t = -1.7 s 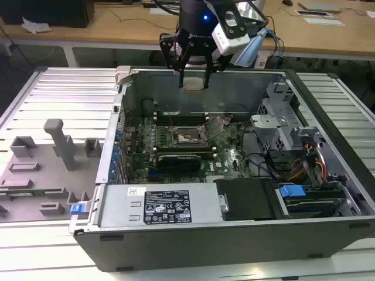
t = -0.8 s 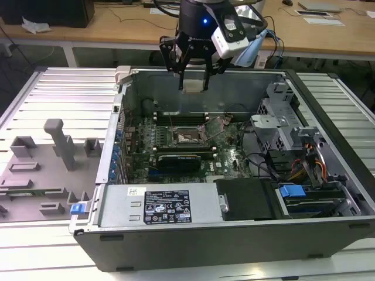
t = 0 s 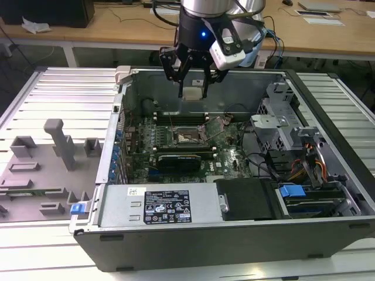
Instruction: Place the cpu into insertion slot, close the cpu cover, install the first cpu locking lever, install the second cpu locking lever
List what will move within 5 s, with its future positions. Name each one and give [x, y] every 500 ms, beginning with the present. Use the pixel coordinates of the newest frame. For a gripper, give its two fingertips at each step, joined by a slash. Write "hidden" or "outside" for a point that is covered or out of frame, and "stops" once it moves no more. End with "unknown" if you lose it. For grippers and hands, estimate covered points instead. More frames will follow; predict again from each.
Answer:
silver square CPU: [192, 94] [192, 96] [192, 99] [192, 101] [192, 103] [192, 104] [192, 104] [193, 105] stops
gripper: [202, 96]/[182, 96] [202, 102]/[182, 101] [201, 105]/[182, 104] [202, 106]/[182, 104] [202, 107]/[183, 104] [203, 108]/[184, 103] [203, 109]/[186, 103] [204, 110]/[187, 103] [204, 112]/[188, 103] stops

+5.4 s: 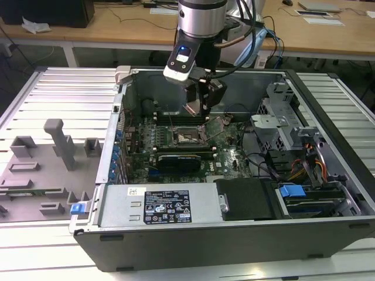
silver square CPU: [195, 108] [195, 109] [195, 110] [196, 112] [195, 115] [195, 118] [193, 121] [192, 124] [192, 126] [191, 127] [190, 129]
gripper: [203, 115]/[192, 104] [203, 117]/[194, 105] [202, 119]/[195, 106] [201, 120]/[196, 108] [201, 123]/[196, 110] [199, 127]/[197, 114] [197, 130]/[195, 117] [196, 134]/[193, 121] [195, 135]/[192, 123] stops

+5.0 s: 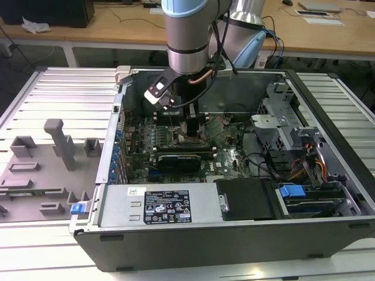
gripper: [192, 136]/[190, 124] [191, 138]/[189, 125] [190, 139]/[188, 127] [189, 140]/[187, 128] [189, 141]/[187, 129] stops

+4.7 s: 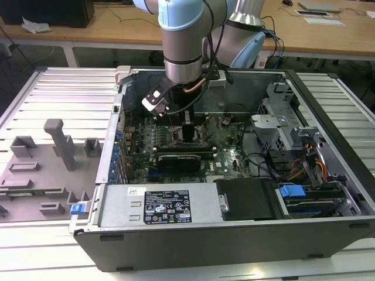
gripper: [189, 143]/[187, 129] [189, 143]/[187, 129] [189, 142]/[187, 128] [188, 139]/[187, 132] [188, 136]/[188, 135] [186, 136]/[186, 136] [186, 135]/[186, 135] [187, 131]/[187, 131] [187, 128]/[187, 128] [189, 128]/[189, 128] [190, 126]/[190, 126]

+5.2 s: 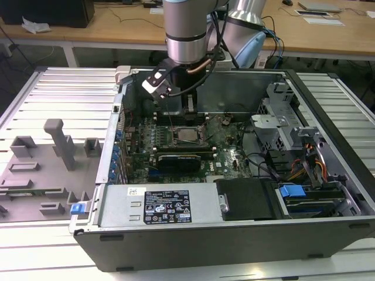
gripper: [190, 125]/[190, 125] [191, 121]/[191, 120] [191, 120]/[191, 120] [191, 120]/[191, 120] [191, 120]/[191, 120] [191, 120]/[191, 119] [198, 120]/[198, 119] [203, 120]/[203, 119] [209, 120]/[209, 119] [214, 120]/[214, 119] [221, 120]/[221, 119]

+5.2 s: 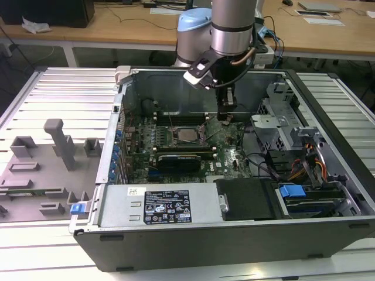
metal CPU cover frame: [213, 128] [213, 128] [213, 128] [213, 128] [212, 128] [211, 127] [210, 127] [208, 126] [205, 126] [199, 128] [188, 135]
gripper: [223, 120]/[223, 119] [227, 120]/[227, 119] [230, 121]/[230, 121] [228, 124]/[228, 124] [228, 125]/[228, 125] [226, 126]/[226, 125] [219, 126]/[219, 126] [218, 126]/[218, 126] [215, 126]/[215, 126] [209, 126]/[209, 126] [203, 126]/[203, 126]

